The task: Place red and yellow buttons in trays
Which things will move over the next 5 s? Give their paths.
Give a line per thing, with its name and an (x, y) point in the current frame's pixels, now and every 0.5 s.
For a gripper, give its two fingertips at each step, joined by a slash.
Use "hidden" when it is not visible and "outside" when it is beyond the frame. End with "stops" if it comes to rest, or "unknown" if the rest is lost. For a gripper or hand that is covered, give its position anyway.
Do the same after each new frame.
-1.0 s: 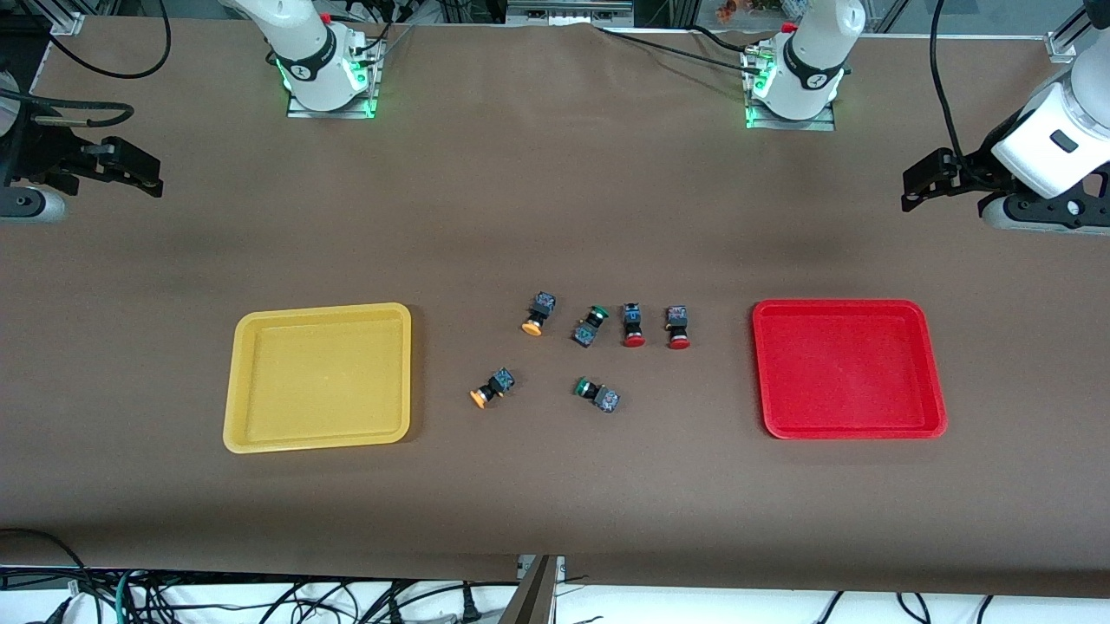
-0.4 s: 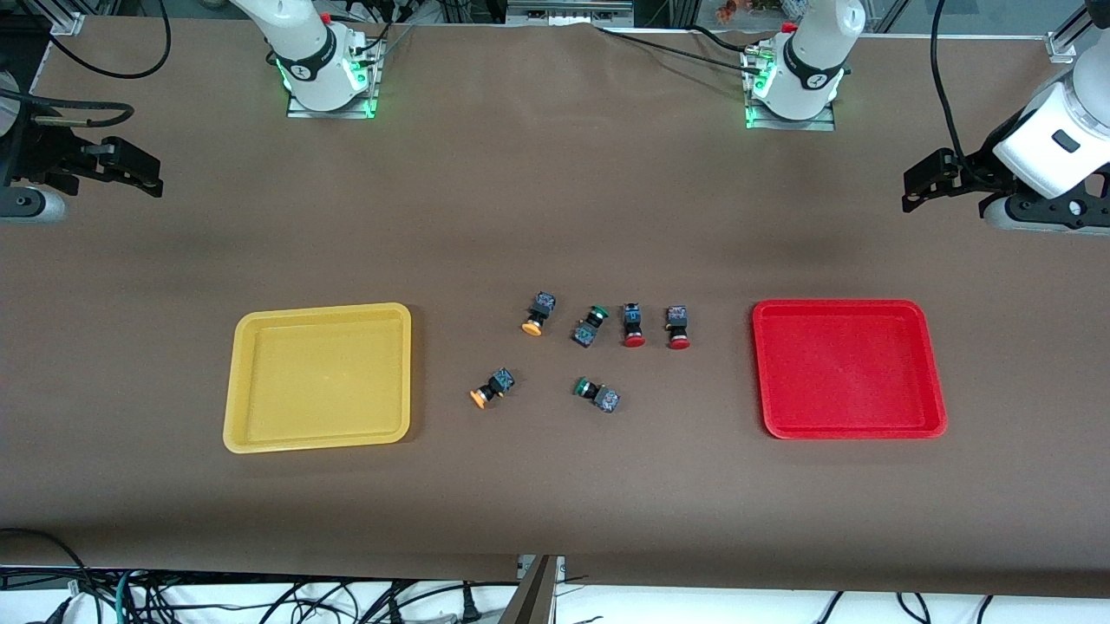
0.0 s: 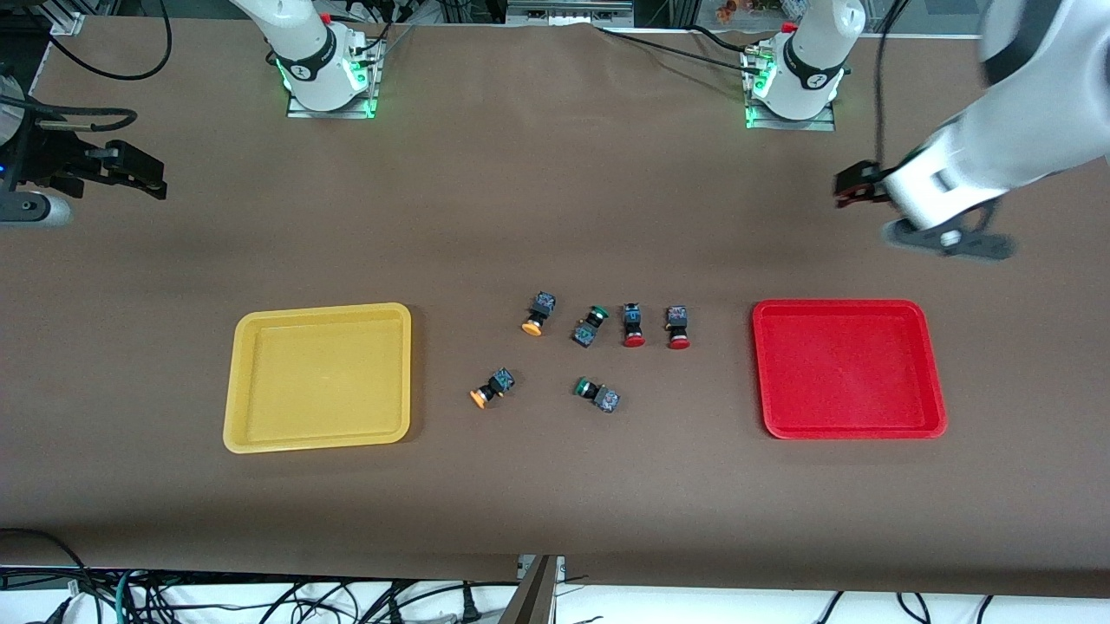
yellow push button: (493, 388) (493, 388) (493, 388) (493, 388) (493, 388) (490, 389) (478, 391) (466, 394) (405, 396) (294, 376) (270, 373)
red push button: (676, 326) (676, 326) hidden hidden hidden hidden hidden hidden (801, 366) stops
robot's left gripper: (844, 201)/(909, 212) (713, 269)/(766, 282) (673, 313)/(722, 322) (663, 318)/(707, 325) (670, 317)/(688, 320) (687, 318)/(707, 321) (789, 332)/(810, 339) (798, 352)/(815, 362) (794, 350)/(824, 368) (709, 314)/(754, 336) (617, 311)/(659, 329)
robot's right gripper: (85, 191)/(161, 193) (125, 220)/(194, 219) (227, 300)/(286, 299) (360, 337)/(408, 355) (428, 368)/(466, 394) (463, 370)/(498, 397) (476, 375)/(511, 402) (487, 387)/(504, 399) (395, 383)/(418, 391) (287, 376)/(310, 377) (268, 373)/(289, 372)

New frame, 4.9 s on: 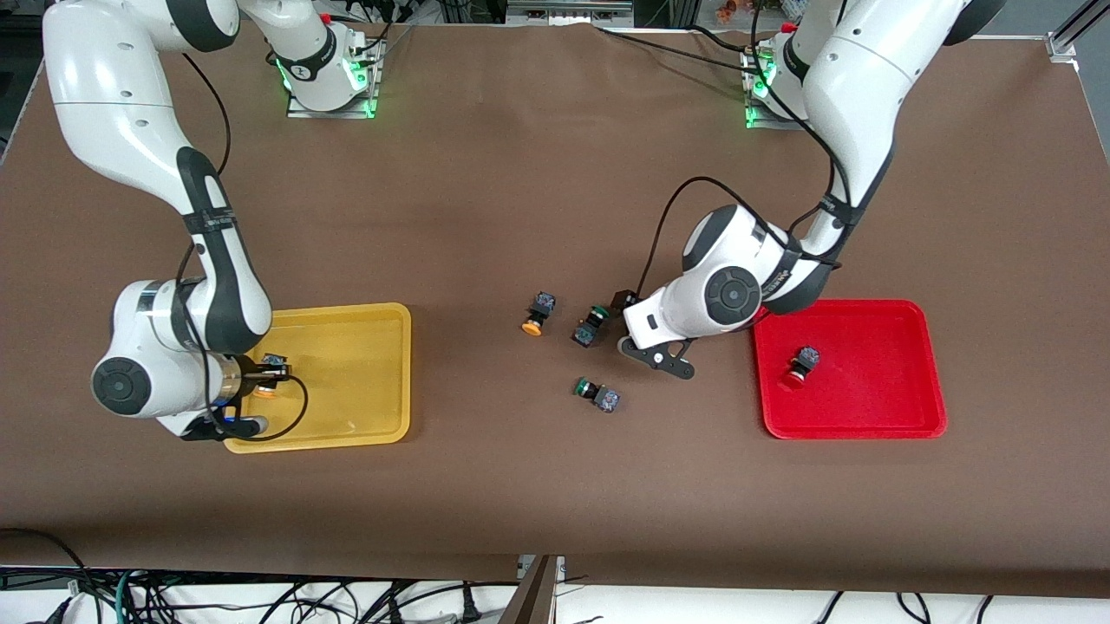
yellow push button: (538, 314) (538, 314) (538, 314) (538, 314) (538, 314) (500, 324) (427, 344) (361, 362) (347, 362) stops
robot's left gripper: (621, 310)/(663, 329) (608, 307)/(650, 321) (617, 311)/(635, 317) (646, 320)/(662, 324) (773, 334)/(790, 340) (863, 359)/(878, 368) (851, 357)/(891, 388) (886, 293)/(950, 323) (914, 241)/(988, 246) (911, 228)/(981, 232) (911, 225)/(982, 230)
robot's right gripper: (264, 374)/(286, 373) (261, 369)/(307, 367) (378, 342)/(423, 357) (476, 325)/(515, 347) (516, 307)/(554, 329) (532, 306)/(557, 319) (463, 346)/(482, 353) (349, 359)/(369, 361) (308, 355)/(347, 357) (224, 319)/(281, 317) (112, 203)/(182, 200)

